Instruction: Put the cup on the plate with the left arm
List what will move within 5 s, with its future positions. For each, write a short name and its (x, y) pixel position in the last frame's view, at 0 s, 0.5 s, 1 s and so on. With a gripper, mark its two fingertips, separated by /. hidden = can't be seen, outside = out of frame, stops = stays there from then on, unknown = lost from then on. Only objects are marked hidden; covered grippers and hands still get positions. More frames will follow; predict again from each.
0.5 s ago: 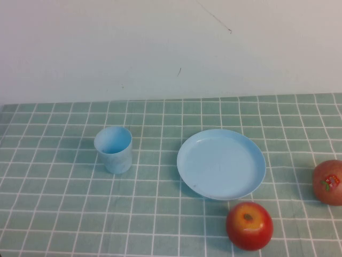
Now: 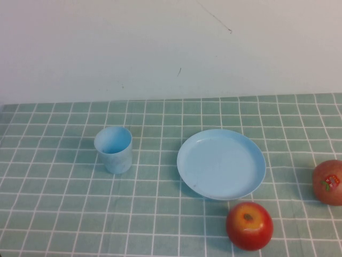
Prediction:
light blue cup: (114, 149) (114, 149) (114, 149) (114, 149) (114, 149) (114, 149) (114, 149) (114, 149) (114, 149) (138, 147) (201, 147)
robot's left gripper: outside outside outside outside outside outside (39, 100)/(46, 98) (76, 115)/(97, 114) (92, 134)/(112, 134) (111, 119)/(112, 119) (207, 118)/(208, 118)

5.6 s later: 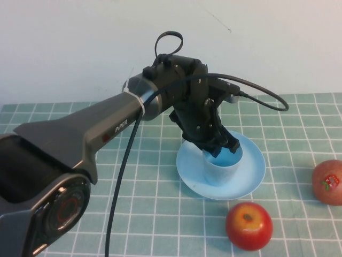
robot's left gripper: (215, 144)/(225, 148) (227, 56)/(228, 57) (262, 69)/(263, 69) (255, 69)/(255, 69) (172, 33)/(172, 33) outside outside outside stops

